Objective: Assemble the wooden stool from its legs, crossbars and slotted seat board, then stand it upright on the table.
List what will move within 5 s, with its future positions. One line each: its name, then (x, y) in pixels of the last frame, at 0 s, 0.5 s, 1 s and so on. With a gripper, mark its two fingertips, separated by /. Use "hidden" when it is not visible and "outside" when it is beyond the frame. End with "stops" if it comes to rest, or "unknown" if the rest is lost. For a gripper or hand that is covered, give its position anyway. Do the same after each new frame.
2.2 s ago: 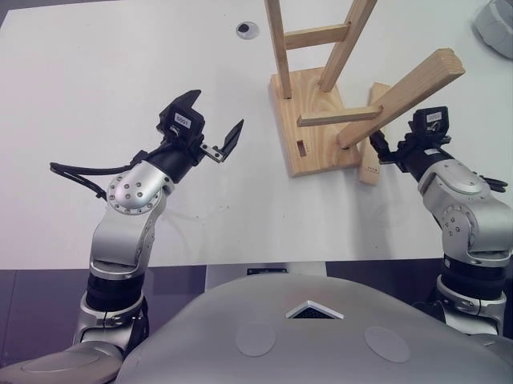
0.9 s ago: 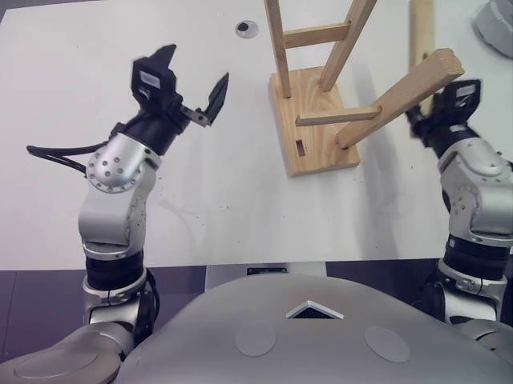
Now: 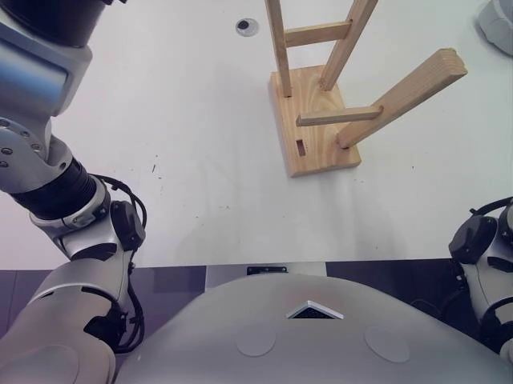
wooden stool leg: hidden hidden hidden hidden (282, 10) (182, 53) (196, 87) (206, 88) (220, 93) (228, 94) (235, 86)
wooden stool frame: (338, 92) (338, 92) (338, 92) (338, 92) (338, 92) (338, 92) (331, 90) (317, 86) (317, 86) (317, 86) (308, 87)
left gripper: outside outside outside outside outside (132, 12)/(145, 9) (154, 46)/(170, 36) (167, 46)/(182, 36) (188, 53)/(201, 43) (199, 56)/(214, 46) (208, 43)/(232, 36)
right gripper: outside outside (325, 0)/(352, 0) (313, 0)/(339, 0) (309, 0)/(333, 0) outside (386, 141)/(424, 117) (339, 149)/(367, 120) (352, 141)/(384, 114) (353, 138)/(386, 112) (345, 137)/(379, 111)

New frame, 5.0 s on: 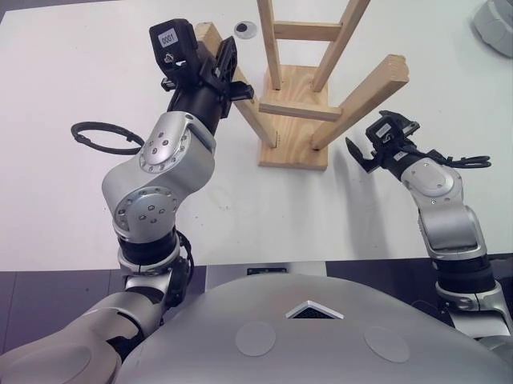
wooden stool leg: (235, 86) (218, 94) (216, 91) (215, 88) stops
wooden stool frame: (308, 87) (285, 86) (280, 83) (275, 80) (270, 77) stops
left gripper: (208, 43)/(232, 36) (190, 52)/(210, 47) (190, 49)/(209, 45) (189, 47)/(209, 42) (190, 44)/(209, 40) (191, 42)/(211, 38) (192, 41)/(212, 37) (192, 44)/(211, 40) (193, 45)/(212, 41) (191, 38)/(214, 35) (185, 23)/(215, 21)
right gripper: (345, 137)/(379, 111) (341, 134)/(374, 107) (331, 86)/(373, 69) (321, 38)/(373, 31) (305, 9)/(360, 5) (269, 52)/(298, 28) (242, 86)/(250, 45) (252, 82)/(261, 36) (254, 52)/(275, 16) (256, 21)/(291, 0) (267, 13)/(305, 0)

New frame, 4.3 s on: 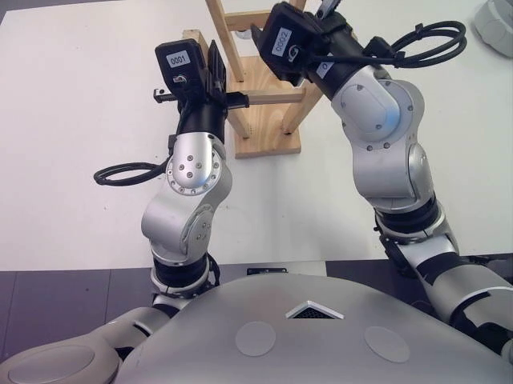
wooden stool leg: (216, 85) (217, 85) (217, 86) (218, 86) (219, 85) (219, 85) (218, 84) (218, 84) (226, 87) (229, 88) (205, 84)
wooden stool frame: (269, 75) (270, 76) (270, 76) (270, 77) (271, 76) (271, 75) (271, 75) (271, 75) (277, 77) (280, 78) (270, 87)
left gripper: (194, 44)/(213, 40) (188, 29)/(215, 27) (181, 15)/(216, 13) (175, 0)/(218, 0) (178, 0)/(212, 0) (182, 0)/(209, 0) (124, 0)/(170, 0) (149, 54)/(188, 55) (160, 77)/(197, 78) (180, 99)/(213, 107) (202, 102)/(228, 124)
right gripper: (252, 24)/(285, 0) (262, 16)/(299, 0) (273, 8)/(313, 0) (284, 0)/(327, 0) (296, 0)/(331, 0) (301, 0)/(331, 0) (307, 0)/(358, 0) (267, 47)/(288, 4) outside (337, 126)/(362, 88) (281, 160)/(299, 123)

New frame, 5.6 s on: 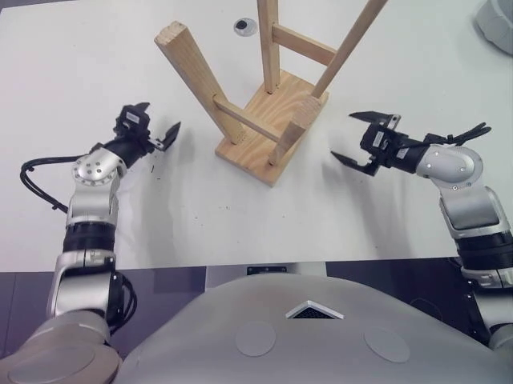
wooden stool leg: (200, 83) (201, 83) (196, 85) (195, 85) (196, 109) (198, 142) (197, 140) stops
wooden stool frame: (269, 90) (269, 90) (265, 91) (261, 89) (262, 105) (266, 126) (265, 125) (265, 124) (267, 118) (270, 113) (270, 110)
left gripper: (150, 102)/(180, 122) (191, 126)/(217, 150) (185, 142)/(210, 165) (190, 117)/(216, 135) (197, 124)/(223, 143) (195, 143)/(221, 166) (170, 140)/(197, 161) (206, 170)/(220, 200) (189, 147)/(208, 175) (171, 123)/(197, 151) (178, 129)/(202, 156)
right gripper: (330, 151)/(349, 115) (343, 86)/(375, 62) (323, 99)/(349, 70) (316, 117)/(336, 85) (311, 146)/(321, 112) (315, 169)/(319, 133) (336, 131)/(354, 99) (316, 93)/(342, 68) (326, 116)/(351, 87) (337, 138)/(360, 107) (332, 160)/(355, 129)

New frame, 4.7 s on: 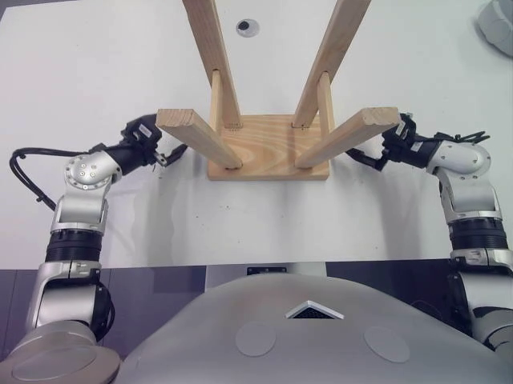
wooden stool leg: (199, 138) (197, 137) (202, 80) (209, 75) (217, 70) (223, 67) (227, 68) (227, 76) (226, 83) (226, 86) (225, 81)
wooden stool frame: (271, 110) (269, 110) (275, 96) (278, 97) (280, 98) (283, 103) (284, 111) (284, 118) stops
left gripper: (163, 114)/(192, 141) (188, 140)/(208, 166) (181, 131)/(204, 155) (180, 132)/(204, 158) (179, 134)/(204, 160) (178, 134)/(204, 161) (177, 131)/(204, 160) (180, 134)/(204, 165) (195, 150)/(213, 185) (212, 160)/(225, 189) (223, 155)/(232, 176)
right gripper: (341, 147)/(363, 114) (326, 169)/(350, 138) (335, 162)/(354, 130) (344, 163)/(362, 129) (352, 163)/(369, 128) (359, 164)/(375, 128) (364, 163)/(380, 127) (367, 163)/(383, 126) (363, 176)/(375, 136) (353, 180)/(362, 148) (346, 171)/(354, 151)

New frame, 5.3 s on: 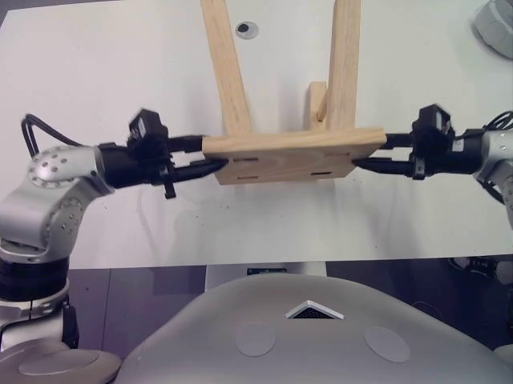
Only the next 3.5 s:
wooden stool leg: (225, 62) hidden hidden (243, 28) (242, 32) stops
wooden stool frame: (288, 111) (293, 12) (278, 24) (273, 42) (270, 45) stops
left gripper: (220, 142)/(229, 162) outside (180, 0)/(175, 0) (180, 0)/(175, 0) (142, 0)/(152, 0) (115, 21)/(136, 22) (147, 46)/(168, 48) (146, 41)/(165, 43)
right gripper: (351, 162)/(359, 142) outside (374, 0)/(377, 0) (365, 14)/(374, 0) (383, 20)/(393, 0) (436, 45)/(482, 47) (441, 47)/(490, 45) (426, 34)/(475, 29)

